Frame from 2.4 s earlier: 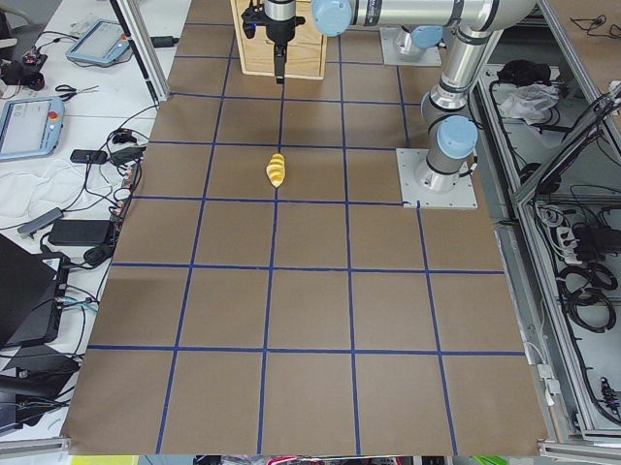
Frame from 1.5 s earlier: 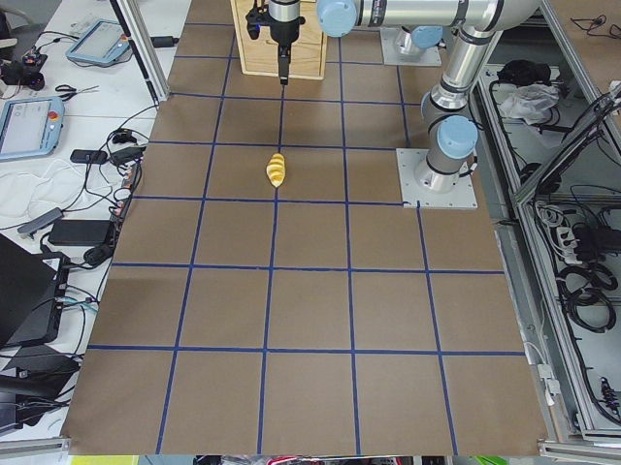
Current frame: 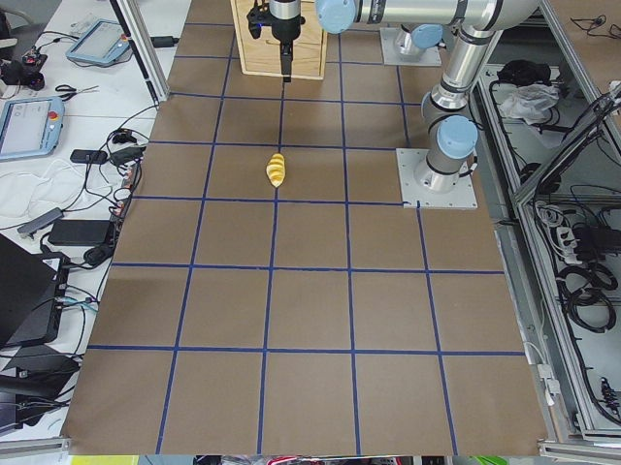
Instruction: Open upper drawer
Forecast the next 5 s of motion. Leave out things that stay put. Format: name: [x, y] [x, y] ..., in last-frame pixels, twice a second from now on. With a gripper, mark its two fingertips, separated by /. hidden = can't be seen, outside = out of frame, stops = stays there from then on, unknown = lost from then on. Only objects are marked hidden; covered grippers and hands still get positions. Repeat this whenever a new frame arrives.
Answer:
black two-finger gripper: [286, 82]/[287, 77] [279, 73]/[280, 67] [275, 60]/[276, 54] [272, 49]/[273, 43] [272, 43]/[273, 38] [273, 40]/[274, 35] [273, 42]/[274, 37] [273, 44]/[274, 39] [273, 46]/[274, 41] [271, 48]/[272, 43] [269, 50]/[270, 45]

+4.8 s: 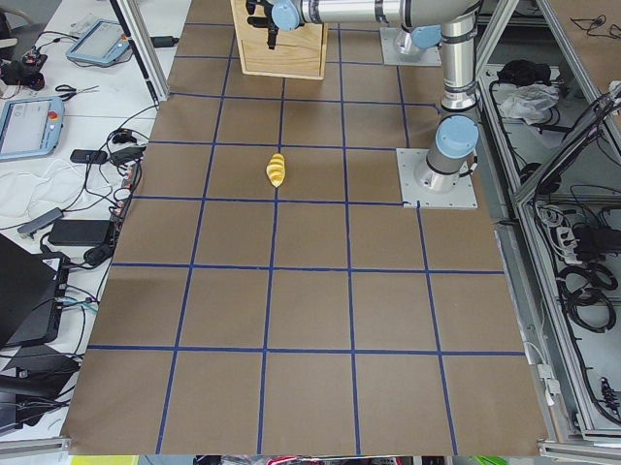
wooden drawer with black handle: [278, 22] [277, 24] [277, 25] [276, 27] [276, 29] [276, 30] [275, 33] [275, 35] stops
black two-finger gripper: [271, 49]/[272, 45] [268, 51]/[269, 46] [264, 53]/[265, 48] [261, 55]/[262, 50] [258, 58]/[259, 53] [256, 62]/[256, 57] [253, 65]/[254, 60] [250, 68]/[251, 63] [249, 70]/[250, 65] stops

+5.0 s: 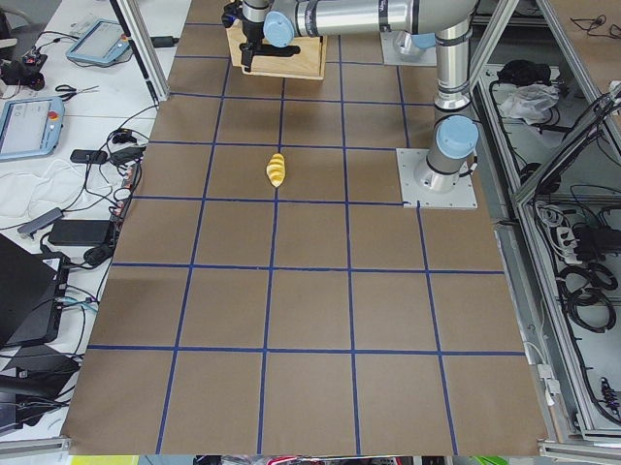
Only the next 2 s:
black two-finger gripper: [246, 72]/[247, 67] [252, 70]/[253, 65] [257, 67]/[258, 63] [264, 69]/[265, 64] [273, 79]/[273, 74]

